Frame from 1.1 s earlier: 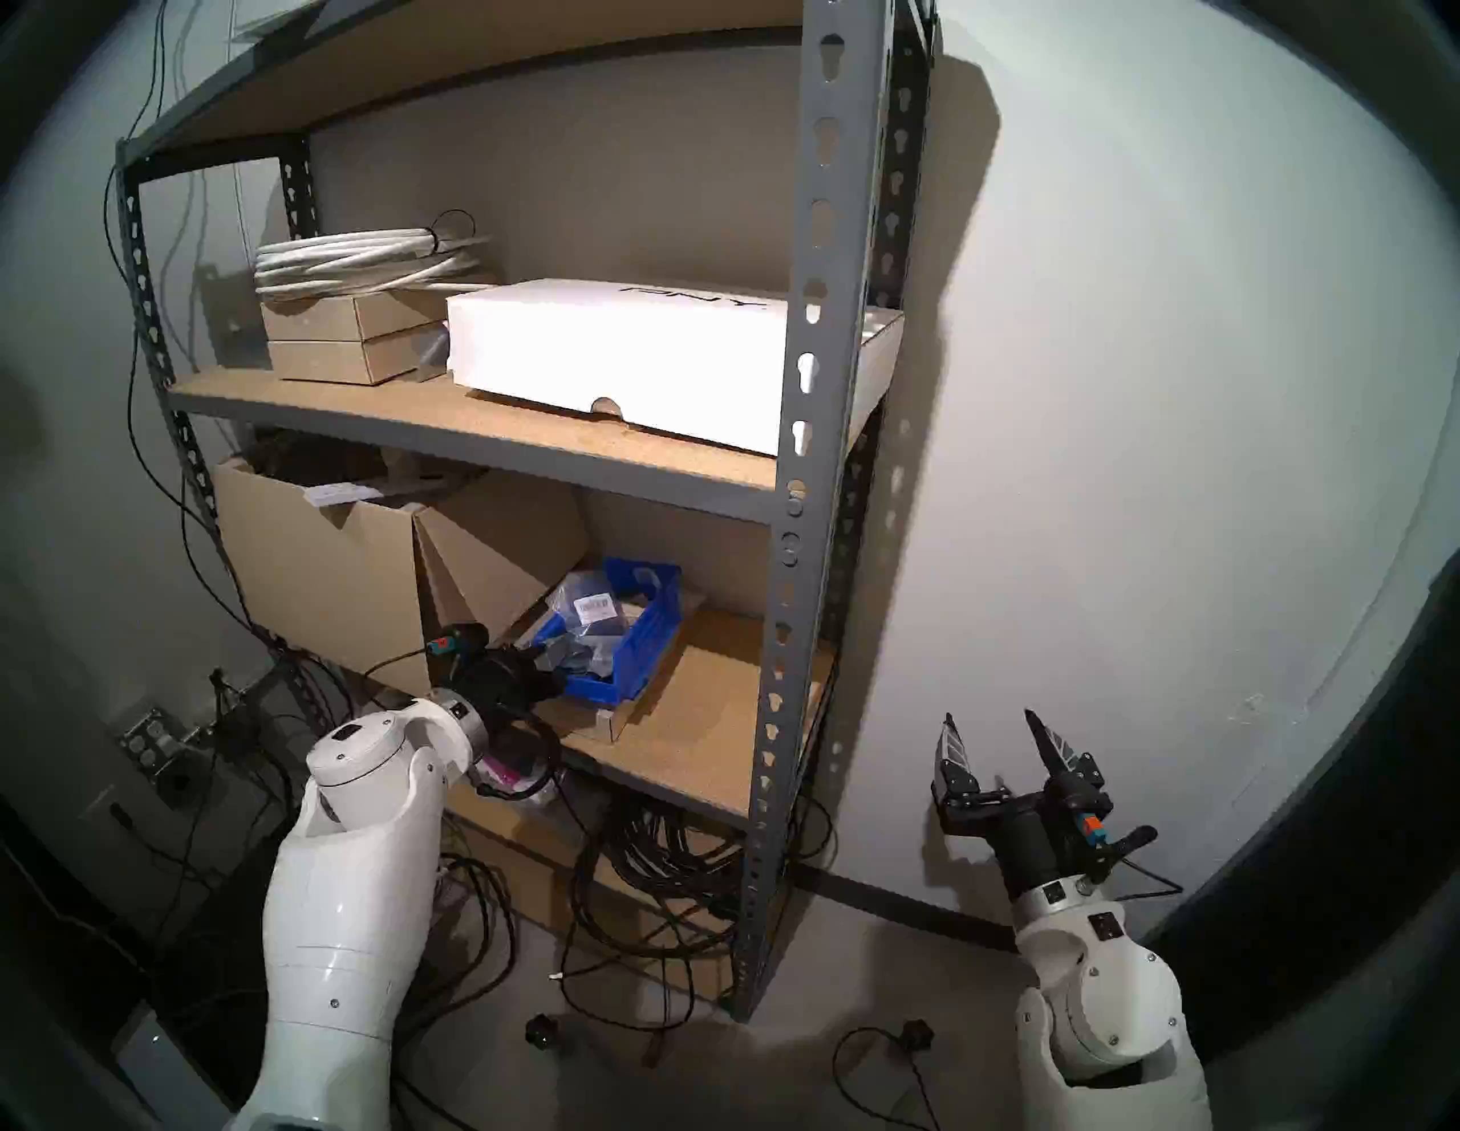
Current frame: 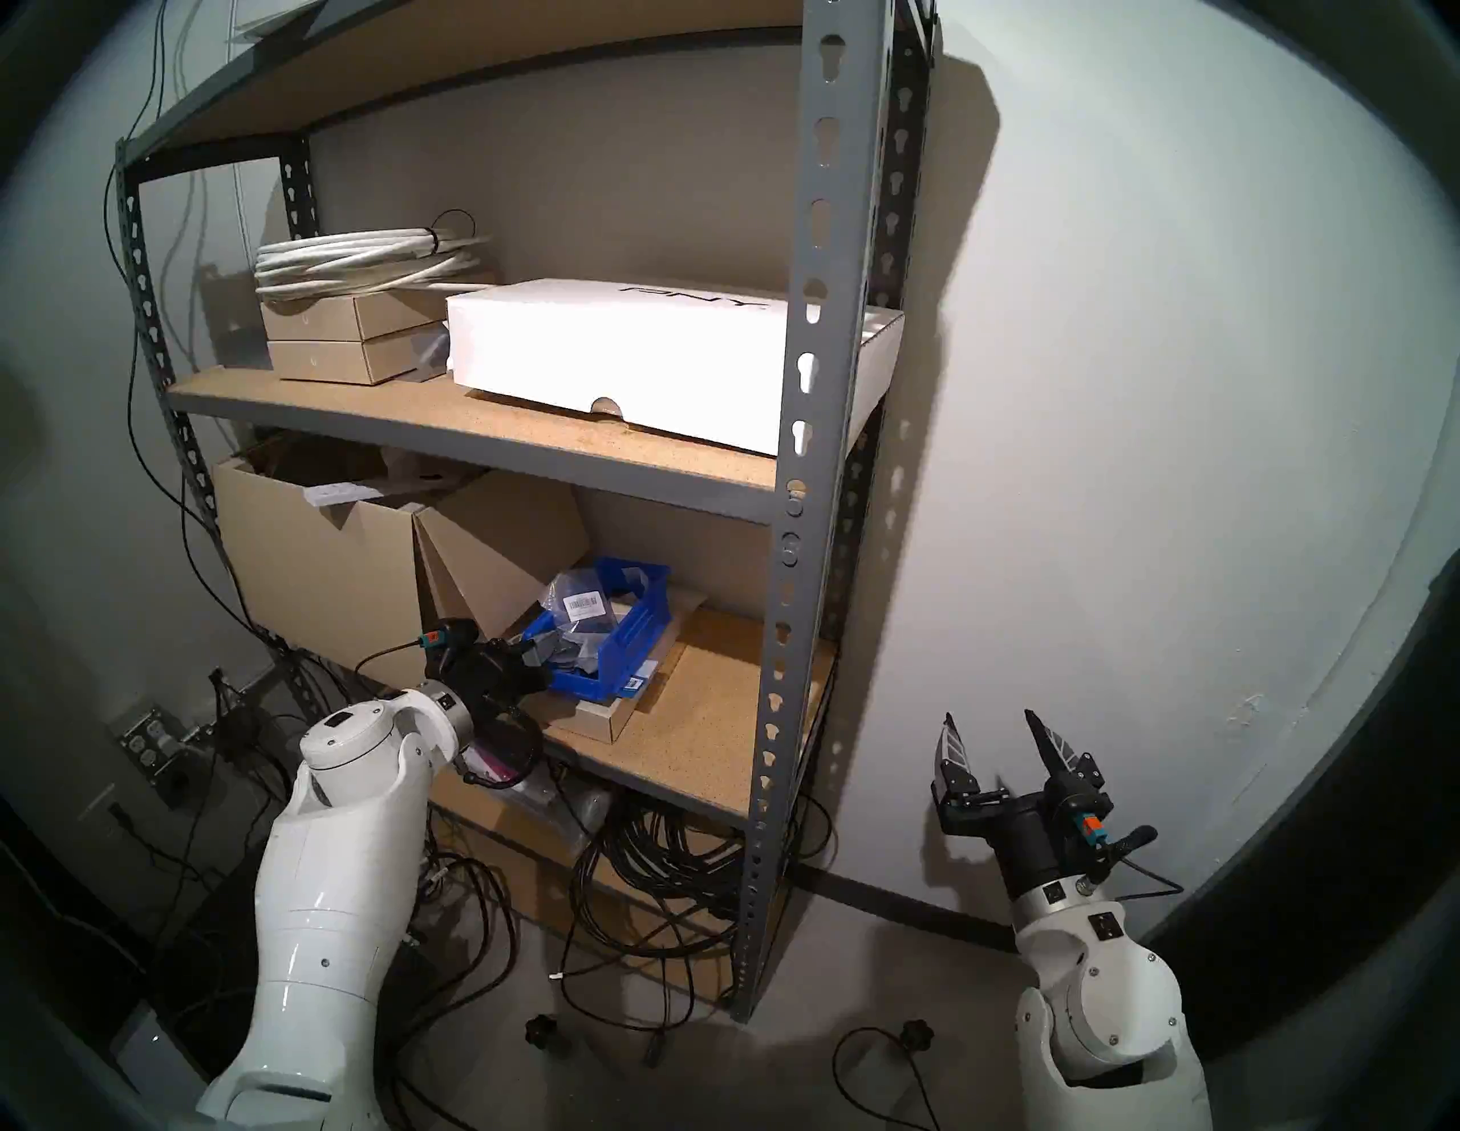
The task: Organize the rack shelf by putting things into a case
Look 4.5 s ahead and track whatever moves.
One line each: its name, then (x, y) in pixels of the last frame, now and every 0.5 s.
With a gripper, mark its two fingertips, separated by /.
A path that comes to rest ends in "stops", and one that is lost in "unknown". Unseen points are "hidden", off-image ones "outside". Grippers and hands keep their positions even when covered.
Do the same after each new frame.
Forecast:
robot's left gripper: (550, 628)/(556, 628) (555, 625)/(565, 626) (529, 614)/(554, 615) (517, 595)/(550, 596) (499, 574)/(534, 575) (475, 584)/(513, 583) (473, 608)/(517, 608) (496, 635)/(542, 637) (498, 647)/(569, 653) (496, 644)/(567, 650)

